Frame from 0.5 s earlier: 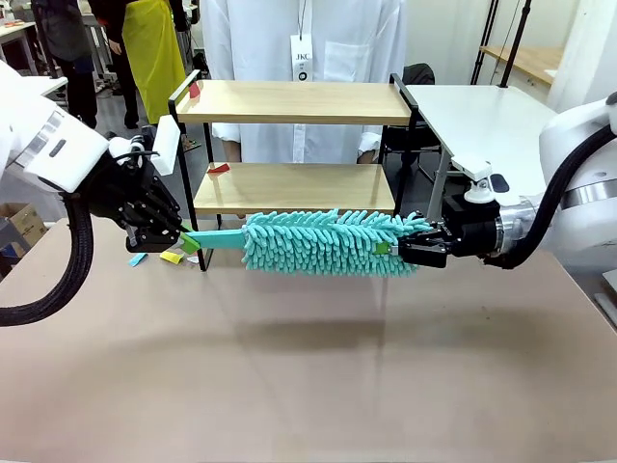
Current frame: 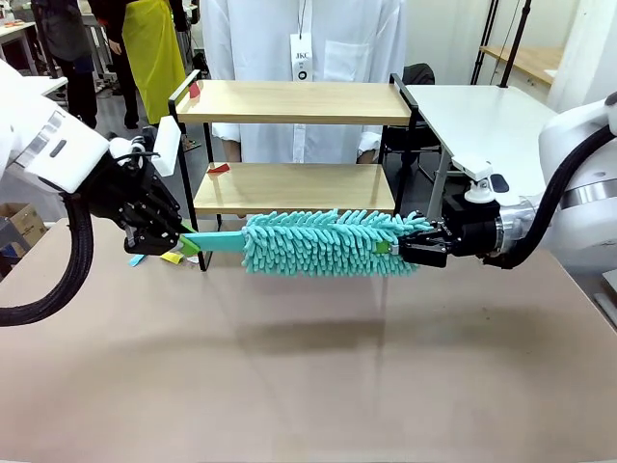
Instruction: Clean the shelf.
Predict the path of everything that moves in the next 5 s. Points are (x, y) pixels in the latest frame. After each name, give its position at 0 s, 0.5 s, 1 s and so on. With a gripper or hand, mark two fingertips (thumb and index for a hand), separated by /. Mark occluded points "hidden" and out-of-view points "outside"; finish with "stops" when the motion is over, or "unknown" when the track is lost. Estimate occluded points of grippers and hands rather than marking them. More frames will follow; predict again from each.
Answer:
teal microfiber duster: (305, 243) (305, 244) (305, 245) (312, 222) (331, 165) (405, 88) (467, 75) (512, 108) (557, 141) (544, 167) (544, 169)
robot's left gripper: (192, 257)/(195, 232) (178, 243)/(182, 204) (80, 195)/(88, 157) (51, 200)/(61, 161) stops
robot's right gripper: (367, 241)/(369, 247) (367, 243)/(369, 248) (367, 243)/(369, 248) (367, 243)/(369, 248) (393, 180)/(394, 185) (472, 77)/(471, 81) (548, 77)/(543, 79) outside (597, 149)/(589, 149) (571, 180)/(564, 180) (575, 176)/(568, 176)

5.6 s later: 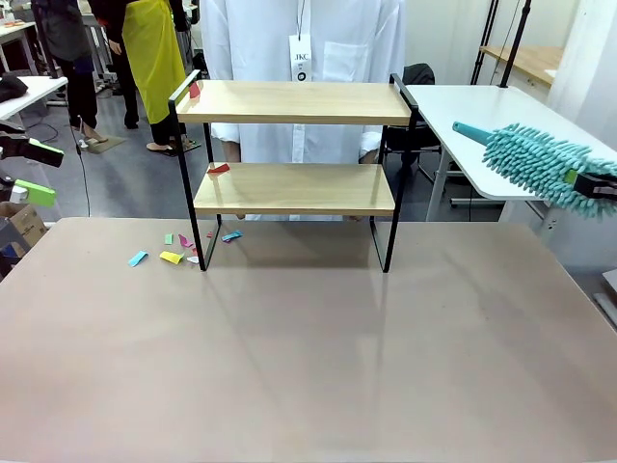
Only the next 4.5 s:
human hand on the left: (242, 200)/(241, 217) (240, 200)/(240, 217) (240, 200)/(240, 217) (241, 199)/(241, 217) (243, 199)/(243, 216) (245, 199)/(245, 216) (250, 196)/(250, 212) (253, 195)/(253, 211) (250, 196)/(250, 213) (246, 198)/(245, 216)
human hand on the right: (357, 204)/(354, 219) (485, 134)/(469, 188) (500, 128)/(479, 157) (503, 127)/(481, 150) (503, 126)/(480, 149) (502, 125)/(480, 148) (502, 129)/(480, 152) (507, 133)/(485, 156) outside outside
robot's right gripper: (575, 176)/(568, 176) (575, 176)/(568, 176) (575, 176)/(568, 176) (585, 176)/(563, 176) (594, 168)/(568, 166) outside outside stops

